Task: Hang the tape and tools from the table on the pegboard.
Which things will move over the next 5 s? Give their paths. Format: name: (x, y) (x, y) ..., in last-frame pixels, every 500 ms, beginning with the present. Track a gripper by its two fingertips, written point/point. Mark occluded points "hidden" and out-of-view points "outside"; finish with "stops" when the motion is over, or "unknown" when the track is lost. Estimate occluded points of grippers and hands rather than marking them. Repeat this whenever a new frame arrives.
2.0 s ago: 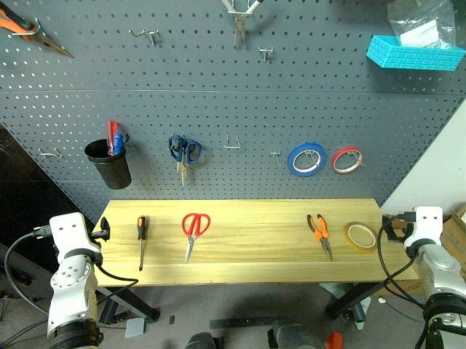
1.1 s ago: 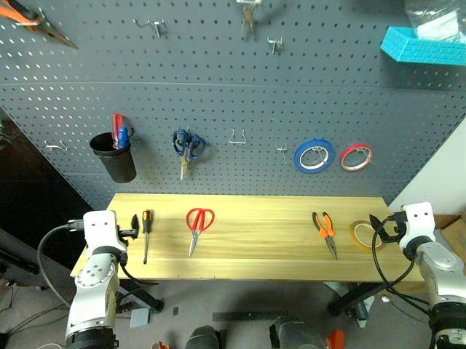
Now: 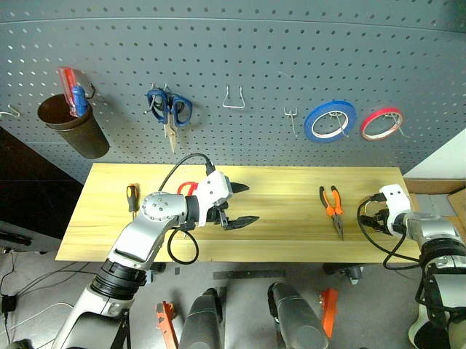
yellow tape roll: (374, 209) (372, 209) (373, 185) (309, 146) (301, 135) (296, 127) (296, 131) (294, 129) (293, 129) (292, 128) hidden
orange and black pliers: (333, 211) (330, 211) (334, 209) hidden (337, 211) (335, 209) (337, 210) (335, 208) (320, 195) (285, 163) (258, 107)
left gripper: (250, 188)/(260, 217) (248, 190)/(258, 220) (237, 175)/(252, 201) (223, 167)/(242, 189) (220, 164)/(240, 187) (234, 179)/(248, 207) (238, 180)/(250, 209) (237, 182)/(248, 211) (222, 179)/(237, 205) (189, 171)/(209, 192) (174, 158)/(198, 179)
right gripper: (359, 219)/(384, 214) (365, 220)/(376, 217) (359, 199)/(366, 198) (291, 169)/(299, 162) (285, 158)/(293, 151) (324, 185)/(347, 189) (323, 207)/(348, 207) (326, 209)/(343, 209) (311, 196)/(325, 197) (273, 164)/(290, 166) (244, 109)/(265, 112)

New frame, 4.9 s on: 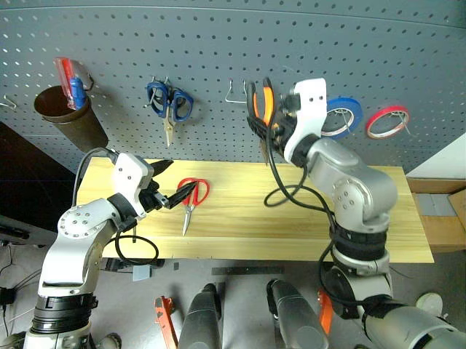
orange and black pliers: (261, 116) (245, 72) (244, 47) (252, 46) (250, 63) (248, 80) (249, 88) (249, 88) (245, 88) stops
left gripper: (173, 161)/(197, 181) (174, 149)/(199, 171) (179, 145)/(204, 167) (185, 140)/(210, 163) (190, 139)/(215, 163) (195, 138)/(219, 162) (200, 144)/(224, 167) (195, 171)/(218, 188) (184, 196)/(207, 207) (182, 210)/(200, 216) (185, 210)/(196, 211)
right gripper: (248, 118)/(268, 121) (228, 74)/(252, 77) (224, 47)/(251, 51) (232, 45)/(260, 49) (229, 61)/(259, 63) (226, 77)/(259, 76) (235, 57)/(266, 59) (262, 86)/(297, 79) (244, 167)/(270, 149) (241, 202)/(262, 179) (244, 204)/(262, 176)

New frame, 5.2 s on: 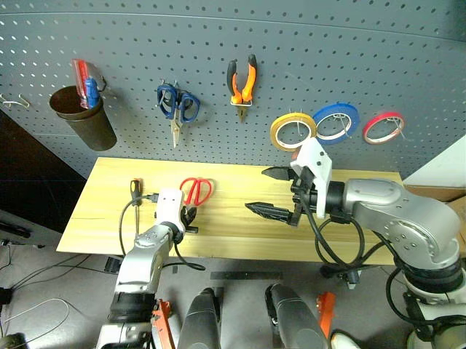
red-handled scissors: (193, 200) (185, 169) (178, 137) (190, 189) (201, 217) (201, 217) (200, 219) (188, 197) (171, 168) (155, 140) (161, 127)
left gripper: (186, 207)/(195, 208) (172, 176)/(186, 182) (161, 143)/(178, 155) (180, 194)/(190, 198) (191, 226)/(201, 228) (182, 222)/(201, 225) (184, 225)/(195, 228) (174, 202)/(183, 206) (159, 174)/(167, 177) (143, 145)/(151, 148) (150, 133)/(158, 137)
right gripper: (245, 204)/(261, 172) (248, 208)/(261, 171) (251, 208)/(262, 169) (244, 216)/(255, 178) (239, 220)/(250, 182) (238, 218)/(249, 181) (234, 217)/(246, 181) (234, 213)/(246, 175) (235, 207)/(246, 167) (236, 201)/(246, 159) (235, 183)/(250, 140)

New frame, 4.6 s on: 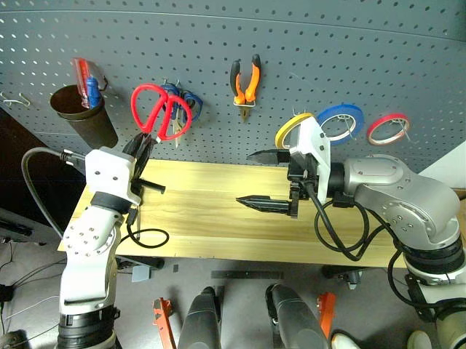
red-handled scissors: (155, 127) (163, 127) (170, 127) (170, 127) (172, 122) (173, 119) (174, 119) (173, 118) (170, 117) (169, 117) (176, 116)
black and orange screwdriver: (138, 206) (137, 206) (136, 206) (136, 207) hidden hidden hidden (136, 207) (133, 208) (124, 206) (103, 171)
left gripper: (143, 132)/(152, 137) (151, 133)/(159, 137) (159, 134)/(167, 137) (159, 134)/(167, 138) (156, 150)/(181, 159) (142, 170)/(176, 180) (120, 188)/(153, 193) (113, 198)/(143, 200) (122, 198)/(147, 198) (117, 196)/(127, 197) (95, 165)/(107, 165)
right gripper: (235, 199)/(246, 157) (235, 179)/(251, 136) (235, 158)/(256, 114) (234, 152)/(257, 106) (233, 161)/(256, 117) (222, 175)/(245, 136) (203, 188)/(226, 156) (187, 196)/(211, 166) (178, 193)/(203, 161) (180, 185)/(206, 152) (193, 178)/(216, 140)

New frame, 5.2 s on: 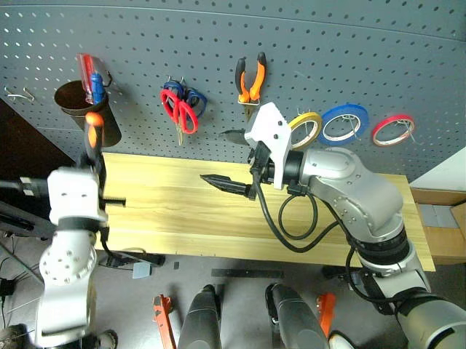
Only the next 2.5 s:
yellow tape roll: (302, 131) (304, 131) (297, 131) (293, 132) (290, 135) (288, 138)
orange and black pliers: (250, 87) (252, 87) (244, 86) (239, 87) (239, 92) (238, 96)
red-handled scissors: (180, 116) (181, 116) (173, 117) (170, 118) (171, 121) (173, 124)
black and orange screwdriver: (95, 153) (26, 47) (61, 52) (71, 68) (70, 93) (68, 118)
left gripper: (87, 151)/(100, 149) (15, 35)/(31, 32) (53, 47)/(67, 45) (79, 64)/(99, 67) (115, 77)/(148, 93) (151, 91)/(197, 119)
right gripper: (199, 176)/(218, 134) (207, 164)/(226, 122) (204, 163)/(224, 120) (209, 159)/(231, 116) (222, 157)/(245, 116) (234, 154)/(258, 116)

